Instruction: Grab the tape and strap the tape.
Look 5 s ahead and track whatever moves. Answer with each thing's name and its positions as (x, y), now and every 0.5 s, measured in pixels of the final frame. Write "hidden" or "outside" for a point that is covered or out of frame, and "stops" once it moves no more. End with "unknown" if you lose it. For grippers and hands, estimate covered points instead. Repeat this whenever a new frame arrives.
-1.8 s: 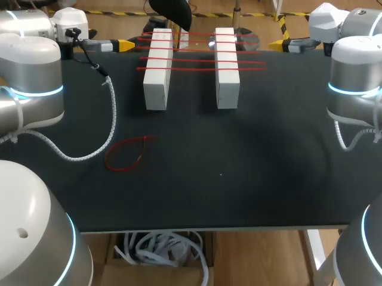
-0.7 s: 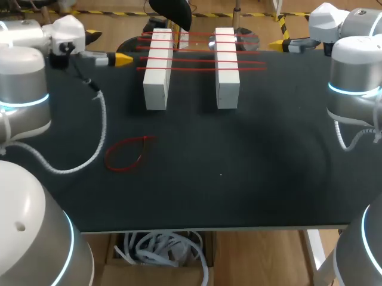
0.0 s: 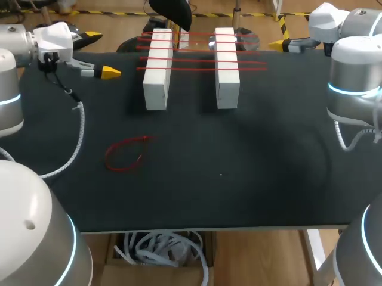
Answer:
robot's left gripper: (110, 52) (115, 48) (124, 57) (128, 62) (133, 66) (136, 66) (136, 66) (136, 67) stops

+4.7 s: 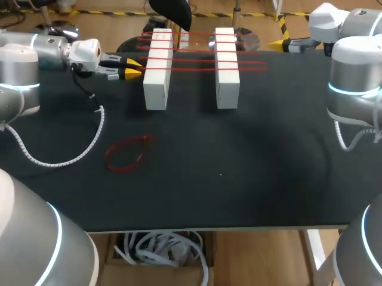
red zip tie: (202, 69) (201, 66) (200, 63) (199, 60) (199, 58) (199, 57) (199, 51) (200, 38) (202, 26) (203, 15) (204, 8)
robot's left gripper: (138, 68) (138, 68) (138, 62) (134, 52) (136, 45) (135, 43) (134, 40) (131, 31) (126, 17) (124, 6) (123, 4)

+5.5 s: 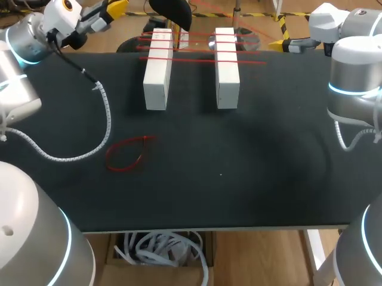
red zip tie: (205, 4) (198, 4) (218, 2) (233, 1) (240, 1) (250, 1) (256, 1) stops
robot's left gripper: (124, 0) outside outside outside outside outside stops
robot's right gripper: (290, 31) (290, 31) (289, 31) (289, 31) (290, 31) (290, 31) (290, 31) (290, 28) (290, 45) (275, 52) (267, 55)

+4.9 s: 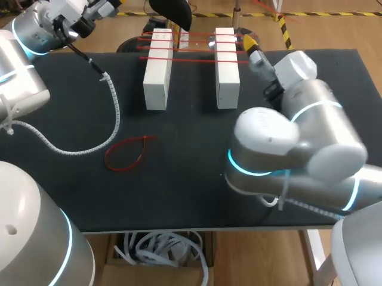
robot's right gripper: (267, 55) (265, 56) (253, 59) (250, 58) (240, 47) (252, 37) (259, 17) (268, 11) (270, 8) (275, 9) (274, 6)

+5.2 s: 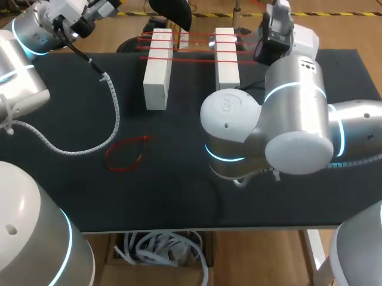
red zip tie: (253, 1) (256, 1) (258, 1) (260, 1) (260, 1) (260, 1) (260, 1) (248, 2) (213, 8) (212, 14) (211, 20)

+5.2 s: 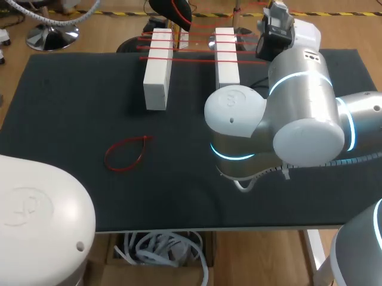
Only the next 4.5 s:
red zip tie: (210, 23) (210, 23) (211, 21) (214, 17) (216, 14) (217, 13) (219, 11) (221, 10) (221, 9) (220, 7)
robot's right gripper: (272, 6) (272, 6) (273, 0) outside outside outside outside outside outside outside

